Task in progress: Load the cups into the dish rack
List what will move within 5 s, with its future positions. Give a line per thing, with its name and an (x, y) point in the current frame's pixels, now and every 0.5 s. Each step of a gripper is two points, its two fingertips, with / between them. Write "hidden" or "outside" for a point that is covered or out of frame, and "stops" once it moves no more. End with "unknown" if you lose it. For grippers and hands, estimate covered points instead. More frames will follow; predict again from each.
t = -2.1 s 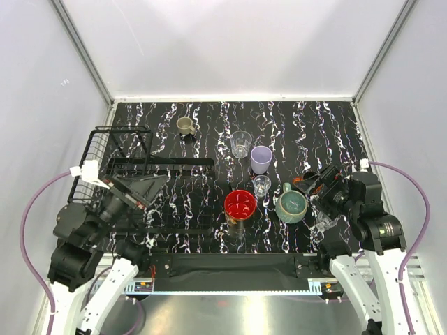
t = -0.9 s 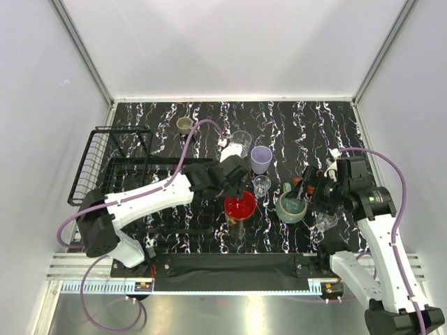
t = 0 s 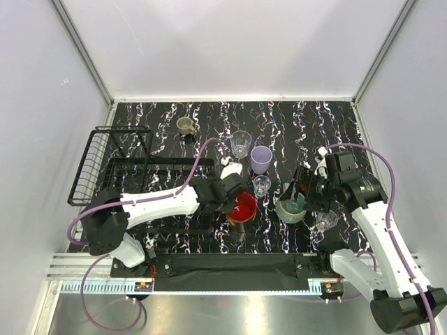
black patterned mug with red interior: (242, 209) (234, 210) (226, 195) (233, 186) (235, 187) (233, 183) (231, 173) (223, 167) (198, 170) (176, 170) (163, 176)
robot's left gripper: (228, 204)/(230, 205) (222, 193)/(223, 194) (216, 173)/(218, 174) (228, 174)/(229, 176) (231, 177)/(232, 179) (230, 175)/(231, 176) (220, 168)/(227, 178) (143, 136)/(170, 151) (144, 157)/(169, 165) (133, 156)/(163, 161) (136, 156)/(167, 162)
robot's right gripper: (281, 199)/(302, 207) (277, 186)/(296, 194) (252, 169)/(267, 183) (234, 175)/(249, 193) (235, 180)/(245, 192) (240, 189)/(242, 192) (238, 186)/(240, 189) (240, 179)/(243, 179) (207, 180)/(210, 178) (185, 189)/(188, 186) (177, 189)/(179, 187)

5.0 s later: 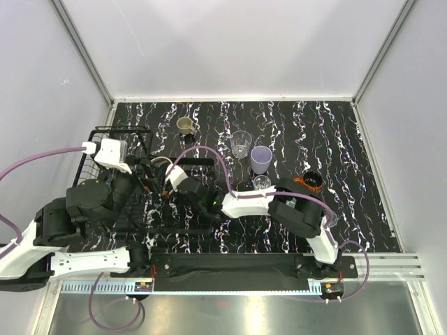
green ceramic mug: (291, 206) (291, 206) (291, 206) (291, 206) (291, 206) (291, 206) (291, 206) (291, 206) (290, 207) (281, 216) (263, 225)
robot's left gripper: (136, 156)/(166, 161) (146, 155)/(177, 163) (155, 152)/(186, 161) (142, 149)/(173, 157) (183, 163)/(212, 173) (208, 180)/(233, 190) (223, 193)/(247, 201) (225, 197)/(249, 205) (228, 200)/(252, 208) (228, 203)/(252, 210) (221, 203)/(245, 208)
robot's right gripper: (177, 190)/(180, 187) (175, 183)/(177, 181) (166, 188)/(179, 177) (186, 186)/(209, 178) (234, 197)/(260, 195) (283, 193)/(308, 203) (299, 200)/(320, 212) (298, 205)/(317, 215) (296, 212)/(306, 218) (297, 223)/(298, 223) (279, 233)/(281, 233)

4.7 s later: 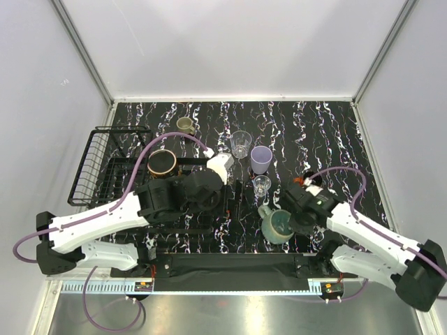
green ceramic mug: (277, 225) (250, 224) (249, 227) (249, 228) (249, 228) (248, 227) (243, 225) (239, 224) stops
robot's left gripper: (226, 203)/(250, 210) (207, 202)/(228, 207) (199, 214)/(217, 215) (214, 227)/(220, 227) (225, 239)/(227, 239) (227, 226)/(229, 226) (234, 210)/(236, 210) (221, 204)/(237, 205) (219, 214)/(233, 217) (224, 222)/(232, 224) (226, 221)/(226, 221)
robot's right gripper: (292, 231)/(294, 232) (267, 225)/(268, 226) (265, 225)/(269, 225) (258, 219)/(272, 221) (272, 207)/(280, 209) (270, 220)/(278, 221) (263, 229)/(271, 230) (264, 227)/(273, 230) (259, 225)/(282, 231) stops

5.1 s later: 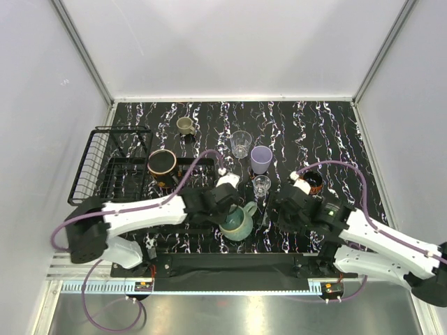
black patterned mug with red interior: (163, 168) (163, 168) (163, 168) (163, 168) (163, 168) (163, 168) (163, 168) (163, 168) (163, 168) (157, 168) (144, 169)
green ceramic mug: (237, 222) (227, 200) (217, 199) (217, 204) (215, 201) (214, 193) (223, 178) (211, 166) (195, 165) (185, 170) (173, 171)
robot's left gripper: (223, 215)/(224, 215) (216, 184)/(216, 184) (208, 181)/(208, 182) (212, 185)/(212, 185) (209, 183)/(209, 184) (202, 172)/(214, 192) (155, 154)/(183, 173) (134, 151)/(166, 154) (123, 154)/(155, 152) (121, 155)/(152, 152) (120, 156)/(151, 152)
robot's right gripper: (259, 221)/(282, 228) (230, 205)/(244, 215) (217, 198)/(222, 214) (223, 201)/(226, 218) (221, 208)/(221, 215) (218, 206)/(219, 210) (228, 191)/(231, 193) (218, 180)/(222, 179) (202, 178)/(205, 176) (193, 181)/(197, 179) (183, 183)/(186, 181)

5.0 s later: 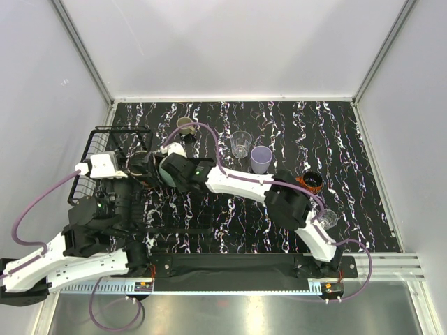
black patterned mug with red interior: (142, 170) (137, 170) (135, 171) stops
robot's left gripper: (119, 156)/(150, 152) (120, 155)/(151, 153) (120, 156)/(150, 153) (124, 156)/(154, 155) (127, 156)/(156, 157) (130, 156)/(158, 157) (129, 156)/(156, 158) (128, 157)/(156, 158) (128, 156)/(156, 158) (153, 136)/(185, 140) (163, 97)/(195, 97)
robot's right gripper: (181, 184)/(184, 182) (171, 186)/(179, 181) (173, 185)/(186, 179) (184, 143)/(197, 142) (191, 123)/(206, 121) (188, 123)/(201, 122) (185, 130)/(195, 128) (185, 132)/(195, 129) (186, 138)/(197, 134) (187, 130)/(200, 126) (239, 121)/(259, 121)

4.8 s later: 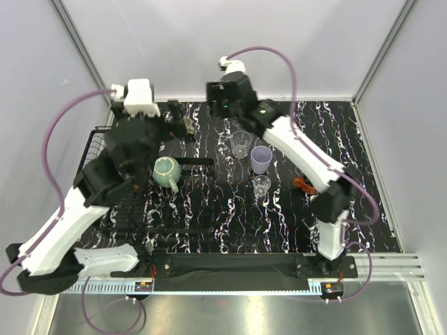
robot's left gripper: (148, 111)/(182, 110) (182, 100)/(207, 100) (190, 108)/(211, 108) (189, 119)/(205, 120) (186, 118)/(199, 119) (185, 124)/(200, 124) (188, 125)/(201, 125) (190, 128)/(200, 128) (188, 127)/(196, 127) (192, 127)/(192, 127) (197, 125)/(197, 125)
robot's right gripper: (207, 108)/(225, 106) (268, 144)/(289, 146) (279, 156)/(299, 159) (276, 161)/(296, 164) (274, 163)/(294, 166) (273, 165)/(293, 168) (272, 164)/(292, 167) (273, 166)/(292, 169) (273, 167)/(293, 170) (272, 167)/(292, 170) (270, 169)/(289, 173)

